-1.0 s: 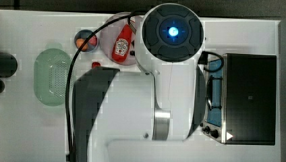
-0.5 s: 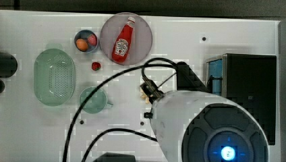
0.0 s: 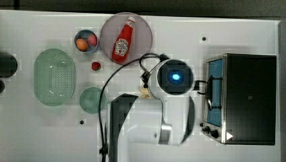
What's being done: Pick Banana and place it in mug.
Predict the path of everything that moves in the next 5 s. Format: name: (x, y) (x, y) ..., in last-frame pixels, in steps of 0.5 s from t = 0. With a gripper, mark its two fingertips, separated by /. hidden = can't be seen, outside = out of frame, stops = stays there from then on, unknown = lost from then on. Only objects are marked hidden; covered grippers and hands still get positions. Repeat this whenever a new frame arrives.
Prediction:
peeled yellow banana: (149, 93) hidden hidden hidden hidden hidden hidden hidden (90, 104) (93, 102) hidden
gripper: (167, 99)/(149, 82) (160, 109)/(142, 103) (158, 99)/(141, 97) (159, 102)/(147, 100) (155, 99)/(147, 98) (153, 93)/(143, 92) (132, 91)/(120, 89) (97, 107)/(87, 104) (84, 110)/(74, 106) (96, 112)/(78, 103) (100, 111)/(81, 101)

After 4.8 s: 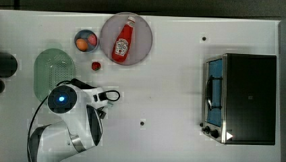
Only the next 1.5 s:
gripper: (99, 113)/(80, 103) (109, 100)/(90, 87) (168, 93)/(152, 69) (187, 109)/(167, 80)

